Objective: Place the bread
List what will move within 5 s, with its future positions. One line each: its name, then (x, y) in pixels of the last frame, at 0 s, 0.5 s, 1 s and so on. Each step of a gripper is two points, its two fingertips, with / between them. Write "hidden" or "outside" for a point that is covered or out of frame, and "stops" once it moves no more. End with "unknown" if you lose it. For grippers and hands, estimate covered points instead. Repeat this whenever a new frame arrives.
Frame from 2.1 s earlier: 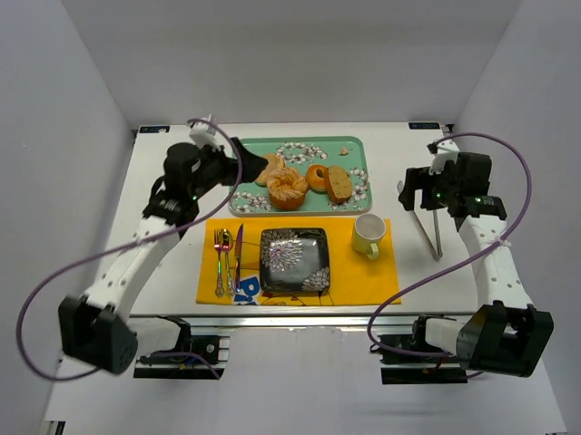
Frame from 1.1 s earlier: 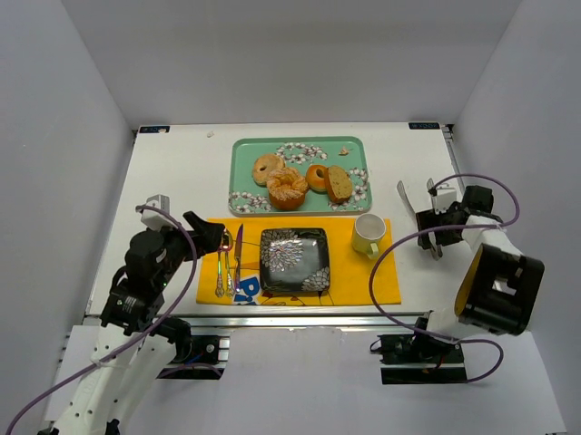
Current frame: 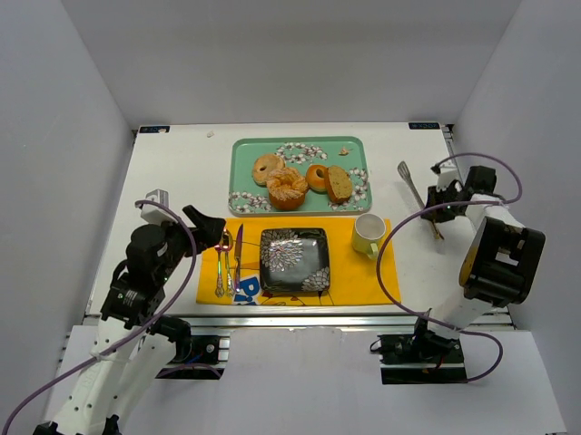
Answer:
metal tongs: (420, 199) (389, 165) (367, 169) (357, 180) (354, 185) (353, 189) (347, 192) (336, 213) (327, 259) (334, 226) (343, 190)
bread slice: (339, 184) (339, 184) (339, 184) (339, 184) (339, 184) (337, 184) (325, 183) (302, 200) (293, 260) stops
robot's left gripper: (198, 227)/(222, 220) (196, 225)/(221, 218) (193, 229)/(216, 221) (190, 230)/(213, 222) (188, 233)/(212, 225) stops
robot's right gripper: (423, 215)/(425, 214) (388, 179)/(395, 175) (359, 180)/(367, 174) (359, 190)/(368, 185) (357, 195)/(367, 192) (357, 199)/(363, 197) (354, 195)/(358, 193) (342, 235)/(344, 231) (339, 265)/(341, 258) (336, 258)/(339, 249) (357, 174)/(362, 172)

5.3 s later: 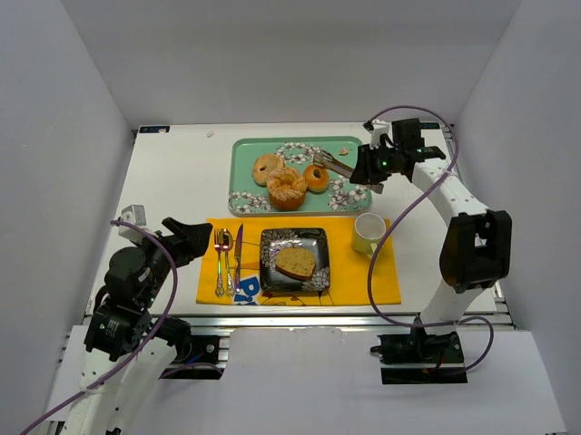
metal tongs: (347, 171) (350, 178) (352, 180) (357, 162) (331, 250) (332, 242) (325, 221) (317, 200) (315, 199) (319, 188) (330, 199)
small orange bagel: (316, 178) (316, 178) (315, 175) (311, 149) (284, 259) (288, 260) stops
robot's right gripper: (351, 180)/(359, 178) (355, 187)/(364, 183) (357, 191)/(362, 190) (365, 171)/(369, 168) (345, 259)/(347, 255) (345, 260)/(350, 250) (335, 231)/(340, 221) (324, 208)/(330, 196) (323, 207)/(326, 200) (328, 198)/(330, 194) (343, 206)/(345, 202)

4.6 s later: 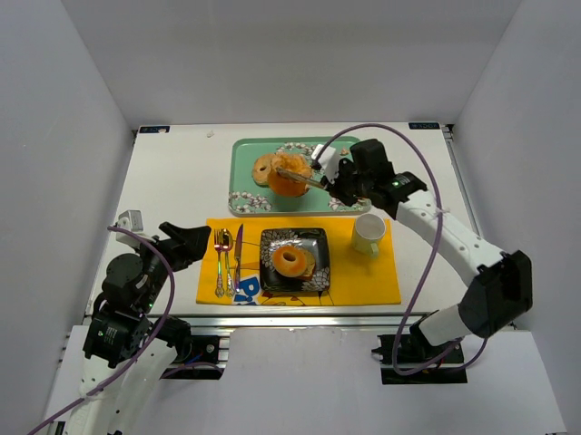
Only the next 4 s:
metal tongs: (320, 186) (332, 205) (346, 244) (349, 245) (344, 232) (397, 183) (425, 212) (418, 227) (417, 227)
large round sesame bread: (290, 175) (294, 191) (305, 237) stops
robot's right gripper: (331, 193)/(333, 189) (347, 217)/(349, 213) (359, 251)/(361, 246) (357, 257)/(362, 245) (355, 244)/(361, 233) (403, 192)/(408, 190) (427, 224)/(434, 224) (415, 237)/(440, 238) unknown

